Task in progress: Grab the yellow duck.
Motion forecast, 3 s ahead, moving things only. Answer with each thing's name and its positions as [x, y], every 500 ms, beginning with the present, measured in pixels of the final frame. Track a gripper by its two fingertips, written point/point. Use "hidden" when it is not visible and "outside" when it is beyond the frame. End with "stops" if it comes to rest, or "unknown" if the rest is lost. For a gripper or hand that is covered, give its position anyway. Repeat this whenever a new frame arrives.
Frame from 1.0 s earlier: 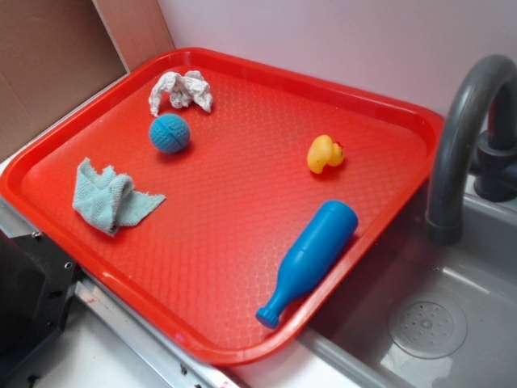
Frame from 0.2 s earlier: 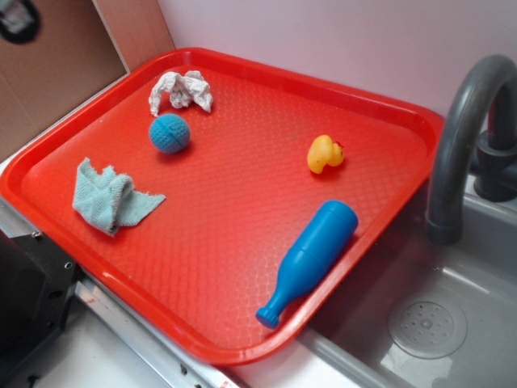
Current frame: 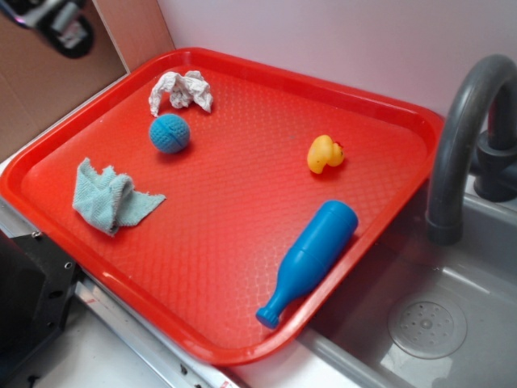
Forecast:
yellow rubber duck: [325, 154] [325, 154] [325, 154] [325, 154] [325, 158] [322, 151] [283, 116]
robot's right gripper: [61, 23]/[98, 43] [182, 45]/[218, 70] [279, 78]/[315, 104] [326, 131]/[356, 160] [320, 151]/[347, 184] [326, 157]/[347, 182] [263, 110]/[292, 127]

